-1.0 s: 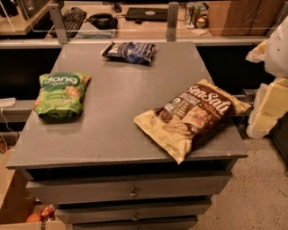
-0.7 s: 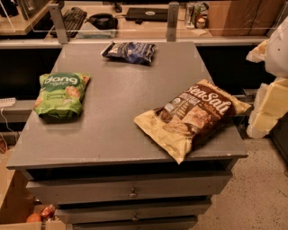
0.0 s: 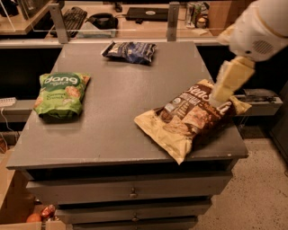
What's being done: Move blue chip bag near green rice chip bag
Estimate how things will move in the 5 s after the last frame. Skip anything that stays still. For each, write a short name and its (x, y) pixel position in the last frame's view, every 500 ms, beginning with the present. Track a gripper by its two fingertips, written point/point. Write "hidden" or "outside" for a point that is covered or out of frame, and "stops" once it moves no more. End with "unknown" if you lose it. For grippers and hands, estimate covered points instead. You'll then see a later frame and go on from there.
blue chip bag: (129, 53) (129, 53) (129, 53) (129, 53) (129, 53) (129, 53) (129, 53) (129, 53) (123, 52) (125, 48) (127, 43)
robot gripper: (215, 104)/(219, 40) (187, 85)/(195, 28) (158, 66)/(171, 15) (148, 62)/(163, 15) (132, 53)/(148, 13) (124, 55)/(141, 22) (121, 59)/(137, 30) (122, 65)/(136, 37) (125, 64)/(129, 53) (129, 56)/(132, 48) (134, 49)/(135, 43)

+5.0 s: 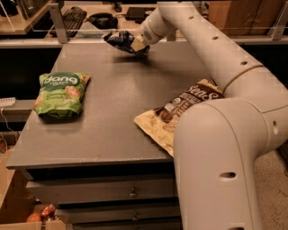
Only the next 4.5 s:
blue chip bag: (127, 43) (135, 30) (128, 31) (117, 35) (107, 45) (97, 55) (93, 61) (92, 65) (92, 69) (92, 69)
robot gripper: (134, 49)/(135, 43) (142, 37)/(143, 30) (135, 38)/(136, 32) (125, 42)/(127, 36) (115, 52)/(117, 45) (105, 61)/(108, 54) (99, 69)/(105, 56) (95, 75)/(107, 53) (91, 82)/(108, 50) (107, 70)/(127, 35)

